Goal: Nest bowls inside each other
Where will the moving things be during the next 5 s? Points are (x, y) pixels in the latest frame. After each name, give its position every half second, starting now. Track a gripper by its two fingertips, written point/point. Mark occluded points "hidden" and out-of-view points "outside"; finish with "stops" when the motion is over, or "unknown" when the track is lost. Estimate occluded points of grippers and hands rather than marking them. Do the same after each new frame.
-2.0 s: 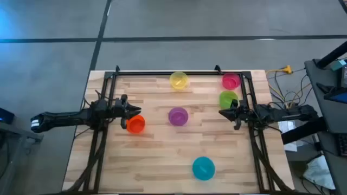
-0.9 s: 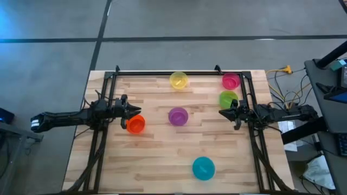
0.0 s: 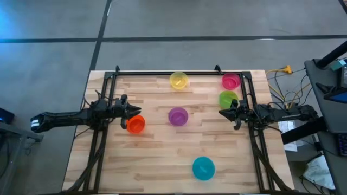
robot's left gripper: (142, 110)/(142, 112) (142, 110)/(142, 112) (142, 109)/(142, 111) (141, 105)/(141, 107) (139, 105)/(139, 106) (142, 126)/(140, 129) (168, 148)/(166, 150) (165, 121)/(165, 124) (162, 117)/(163, 119) stops
robot's right gripper: (219, 111)/(219, 111) (221, 109)/(221, 109) (216, 114)/(216, 114) (202, 121)/(202, 121) (174, 135)/(174, 135) (171, 136)/(171, 136) (177, 135)/(177, 135) (188, 119)/(188, 119) (197, 111)/(197, 111) (220, 78)/(220, 78) (231, 49)/(231, 49)

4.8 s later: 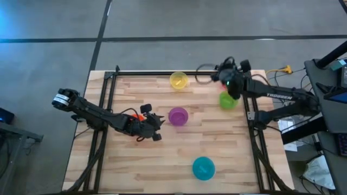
robot's right gripper: (227, 59)/(227, 59) (227, 51)/(227, 51) (227, 73)/(227, 73) (223, 80)/(223, 80) (228, 79)/(228, 79) (227, 79)/(230, 78) (225, 84)/(229, 83) (225, 86)/(228, 85) (226, 86)/(226, 86) (228, 85)/(228, 85) (226, 72)/(226, 72)

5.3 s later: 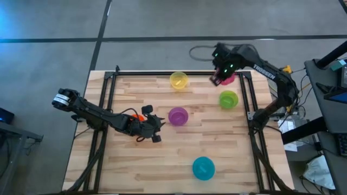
pink bowl: (226, 76) (198, 101) (175, 122) (173, 128) (173, 121) (176, 112) (177, 113) stops
robot's left gripper: (165, 119)/(166, 122) (165, 122)/(166, 125) (153, 115)/(153, 117) (142, 109)/(143, 111) (144, 110)/(145, 112) stops
robot's right gripper: (218, 80)/(218, 80) (197, 110)/(197, 110) (182, 132)/(182, 132) (180, 137)/(180, 137) (182, 126)/(182, 126) (185, 119)/(185, 119) (184, 119)/(184, 119) (184, 122)/(184, 122) (184, 122)/(184, 121) (185, 122)/(184, 120) (187, 110)/(186, 108)

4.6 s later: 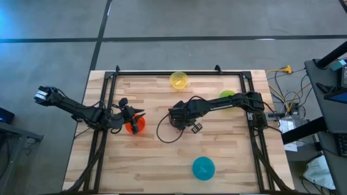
teal bowl: (203, 168) (203, 168) (203, 168) (203, 168) (203, 168) (203, 168) (203, 168) (203, 168) (203, 168) (205, 167) (209, 163)
robot's right gripper: (186, 120)/(184, 118) (188, 110)/(187, 108) (197, 134)/(196, 132) (201, 173)/(200, 171) (201, 165)/(200, 163) (198, 157)/(197, 155) (198, 156)/(197, 154) (199, 159)/(198, 157) (200, 159)/(199, 157) (200, 158)/(200, 157) (203, 155)/(203, 155)

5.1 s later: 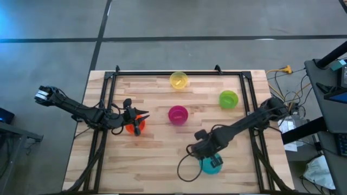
teal bowl: (210, 162) (206, 157) (197, 142) (185, 114) (181, 102) (179, 106) (177, 110) (177, 113) (177, 115) stops
robot's right gripper: (204, 153)/(204, 153) (201, 149)/(201, 149) (193, 133)/(193, 133) (182, 99)/(182, 99) (181, 99)/(181, 99) (183, 102)/(183, 102) (181, 103)/(181, 103) (182, 106)/(182, 106) (181, 108)/(181, 108) stops

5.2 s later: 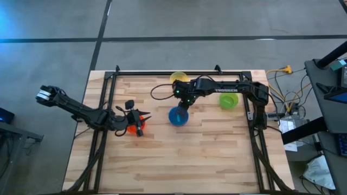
robot's left gripper: (150, 113)/(151, 116) (150, 113)/(151, 116) (151, 116)/(152, 118) (154, 118)/(155, 121) (141, 114)/(142, 117) (137, 110)/(137, 113) (138, 112)/(138, 114) (140, 113)/(139, 115) (139, 112)/(139, 114) (138, 114)/(138, 116) (139, 114)/(139, 115)
robot's right gripper: (181, 107)/(182, 105) (182, 107)/(183, 105) (187, 120)/(187, 118) (190, 132)/(191, 129) (195, 136)/(195, 133) (195, 134)/(195, 131) stops

